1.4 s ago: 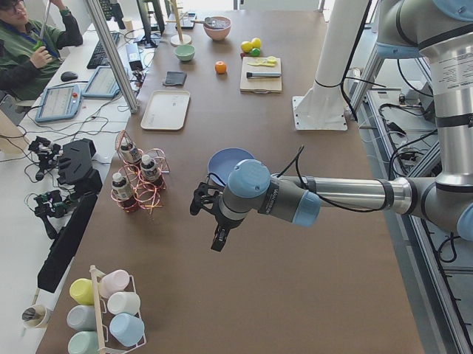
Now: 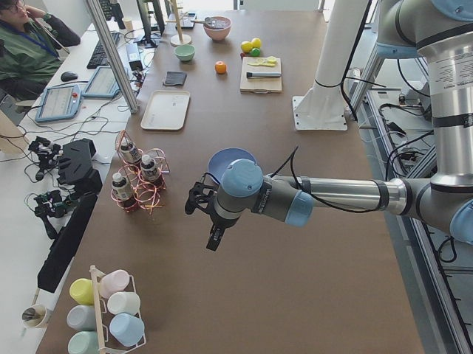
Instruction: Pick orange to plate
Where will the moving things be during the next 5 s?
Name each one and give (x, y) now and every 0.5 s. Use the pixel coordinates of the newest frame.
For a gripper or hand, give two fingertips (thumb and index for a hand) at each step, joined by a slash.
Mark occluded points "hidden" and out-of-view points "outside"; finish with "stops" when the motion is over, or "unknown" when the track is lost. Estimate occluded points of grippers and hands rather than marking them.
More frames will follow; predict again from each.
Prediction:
hand on the right: (27, 13)/(23, 7) (28, 13)/(23, 7) (28, 13)/(23, 7) (29, 13)/(24, 7) (29, 13)/(24, 7) (29, 11)/(24, 6) (30, 9)/(25, 5) (30, 8)/(26, 3) (35, 5)/(31, 2) (40, 4)/(36, 2) (41, 5)/(37, 2)
robot's left gripper: (211, 244)/(221, 218) (211, 244)/(221, 218) (210, 242)/(220, 216) (203, 238)/(215, 214) (204, 233)/(216, 209) (204, 237)/(218, 214) (208, 218)/(219, 195) (211, 195)/(218, 174) (219, 189)/(225, 171) (220, 190)/(224, 178) (223, 190)/(227, 179)

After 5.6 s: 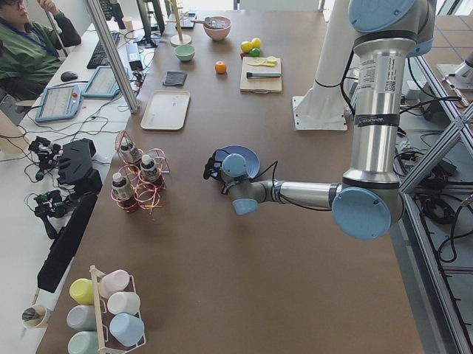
blue plate: (236, 163) (229, 144) (227, 126) (225, 107) (234, 104) (239, 105) stops
hand on the left: outside outside outside (47, 62)/(52, 68) (54, 50)/(59, 55) (56, 46)/(61, 49) stops
hand on the right: (43, 7)/(39, 3) (44, 9)/(39, 4) (47, 30)/(47, 31) (50, 52)/(55, 60) (54, 54)/(56, 63) stops
robot's left gripper: (226, 184)/(227, 183) (222, 167)/(222, 166) (217, 142)/(217, 141) (225, 124)/(225, 123) (235, 120)/(235, 119) (240, 119)/(240, 118) (237, 122)/(238, 115) (234, 123)/(234, 109) (233, 123)/(234, 108) (233, 121)/(234, 106) (221, 122)/(225, 108)
robot's right gripper: (238, 4)/outside (229, 4)/outside (222, 16)/(223, 11) (219, 33)/(221, 27) (218, 47)/(220, 41) (216, 55)/(218, 48) (216, 60)/(218, 53) (217, 67)/(220, 59) (218, 71)/(221, 63) (218, 72)/(220, 66) (218, 68)/(219, 63)

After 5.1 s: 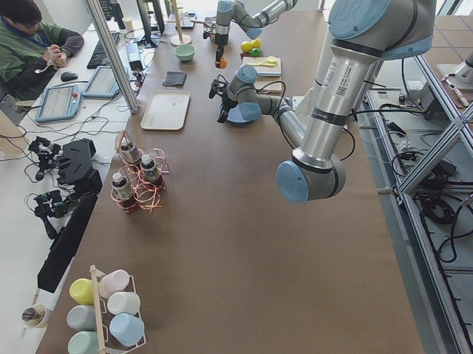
orange: (220, 63) hidden hidden hidden (241, 107) stops
robot's left gripper: (219, 122)/(223, 108) (205, 126)/(212, 113) (200, 142)/(208, 129) (200, 150)/(207, 135) (200, 151)/(207, 136) (199, 153)/(205, 138) (193, 179)/(202, 163) (182, 218)/(195, 198) (191, 238)/(201, 214) (197, 247)/(206, 222) (207, 252)/(214, 226)
robot's right gripper: (218, 68)/(220, 63) (223, 83)/(225, 77) (233, 100)/(235, 92) (236, 111)/(237, 102) (238, 115)/(240, 105) (232, 105)/(235, 95) (222, 69)/(224, 60) (216, 32)/(216, 25) (225, 6)/outside (236, 1)/outside (238, 1)/outside

